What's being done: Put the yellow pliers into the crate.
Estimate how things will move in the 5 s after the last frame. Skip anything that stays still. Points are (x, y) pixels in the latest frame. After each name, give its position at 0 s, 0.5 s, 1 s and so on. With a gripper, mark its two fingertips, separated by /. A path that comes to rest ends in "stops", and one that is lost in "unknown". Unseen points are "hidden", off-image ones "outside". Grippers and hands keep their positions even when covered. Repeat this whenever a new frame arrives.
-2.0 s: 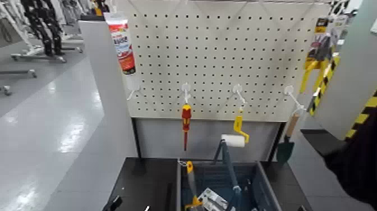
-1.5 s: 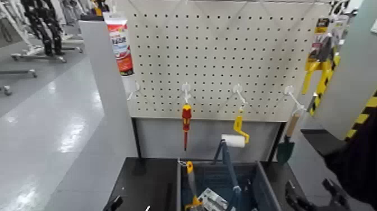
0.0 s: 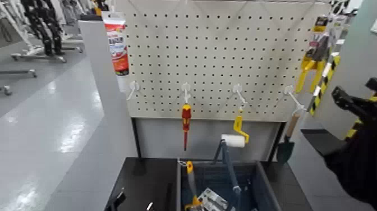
yellow pliers on packaging card: (318, 51) (319, 51) (317, 50) (318, 51) (318, 50) (318, 48) (320, 43) (314, 46) (291, 64) (270, 101) (261, 134)
right gripper: (337, 90)/(371, 81) (333, 75)/(359, 66) (323, 65)/(343, 58) (311, 57)/(327, 53) (302, 53)/(313, 50) (303, 50)/(312, 48) (305, 44)/(314, 42) (298, 46)/(306, 44) (274, 65)/(283, 62) (256, 100)/(265, 98) (248, 131)/(257, 129)

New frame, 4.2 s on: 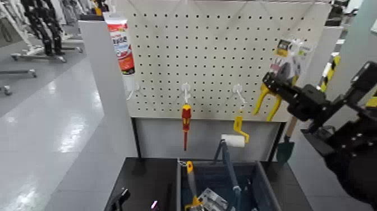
yellow pliers on packaging card: (281, 78) (263, 117) (260, 145) (252, 162) (249, 168) (242, 177) (213, 199) (204, 188) stops
right gripper: (266, 78)/(274, 76) (250, 115)/(259, 113) (247, 142)/(256, 140) (241, 161)/(250, 158) (239, 167)/(247, 165) (237, 169)/(248, 166) (234, 170)/(250, 163) (240, 173)/(258, 165) (244, 181)/(271, 177) (248, 188)/(280, 187) outside

